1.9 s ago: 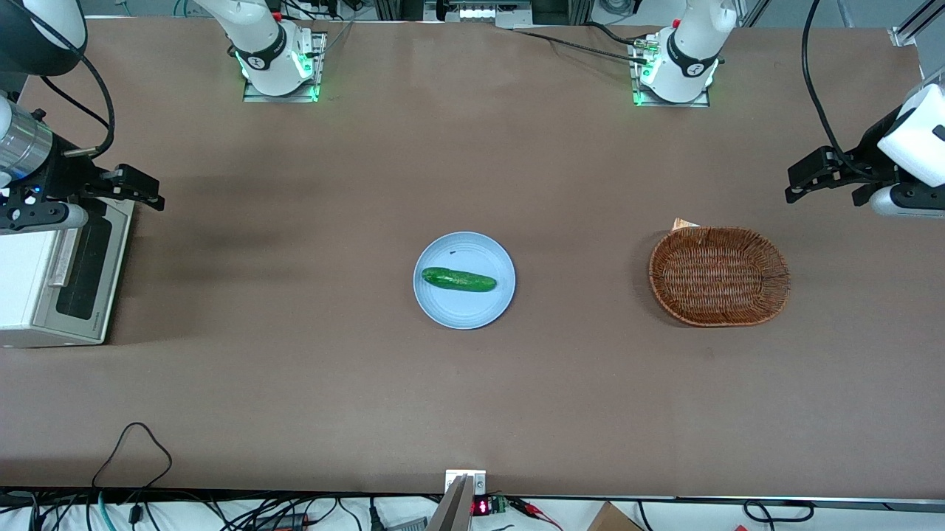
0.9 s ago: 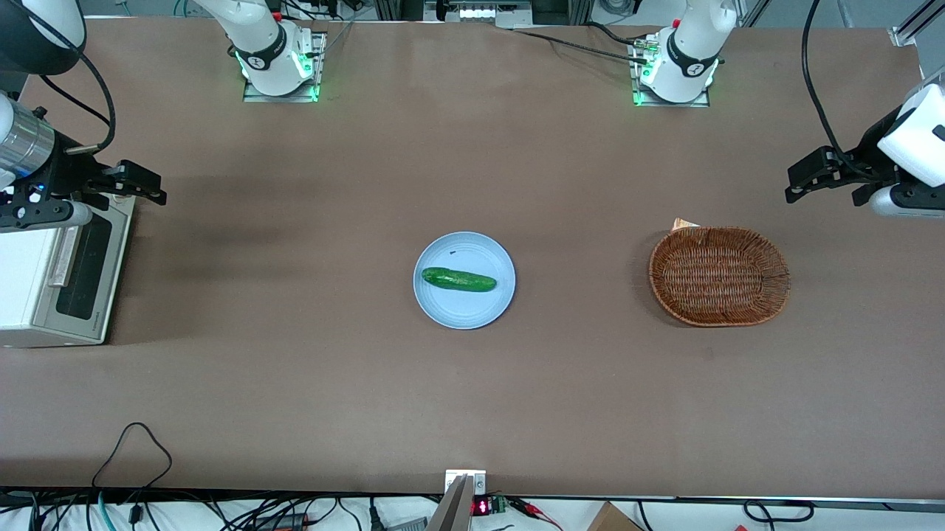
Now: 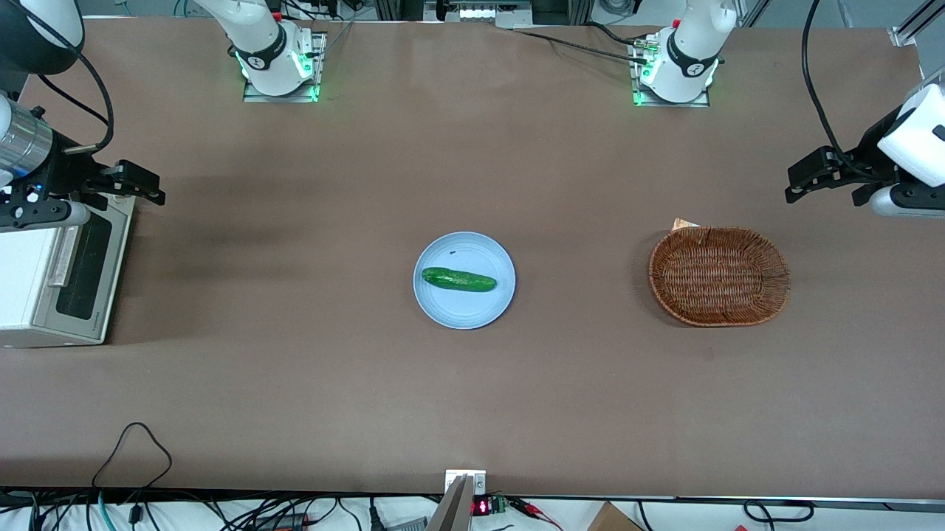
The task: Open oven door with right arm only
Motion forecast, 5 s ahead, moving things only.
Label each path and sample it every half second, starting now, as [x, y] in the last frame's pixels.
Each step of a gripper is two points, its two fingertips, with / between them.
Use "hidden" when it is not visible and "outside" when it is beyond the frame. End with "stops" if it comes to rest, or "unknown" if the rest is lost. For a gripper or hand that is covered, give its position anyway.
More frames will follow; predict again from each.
toaster oven door: [83, 267] [83, 267] [83, 267] [83, 267] [83, 267] [83, 267] [83, 267] [83, 267] [85, 267] [96, 267] [120, 268]
left gripper: [162, 202]/[164, 195] [156, 206]/[156, 197] [137, 207]/[138, 198] [98, 231]/[100, 221] [60, 256]/[61, 244] [48, 262]/[50, 252] [53, 260]/[54, 251] [55, 260]/[56, 251] [57, 258]/[58, 250] [73, 261]/[75, 253] [121, 268]/[122, 261]

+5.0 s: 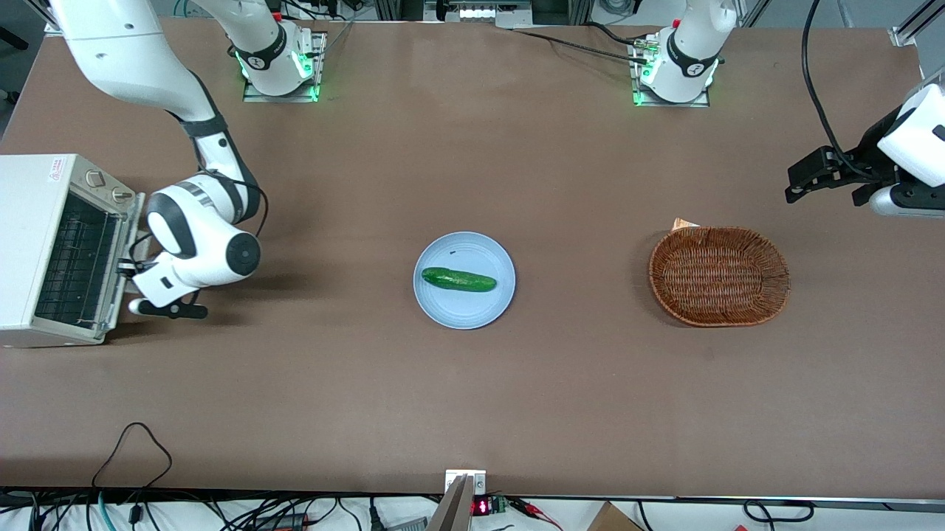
toaster oven door: [121, 268] [129, 271] [137, 273] [145, 276] stops
left gripper: [123, 268]/[124, 261] [140, 271]/[142, 264] [158, 273]/[160, 266] [176, 276]/[177, 268] [179, 276]/[181, 268] [188, 277]/[190, 268] [226, 268]/[228, 258] [198, 236]/[200, 226] [161, 208]/[163, 200] [171, 203]/[172, 196] [177, 199]/[179, 190]

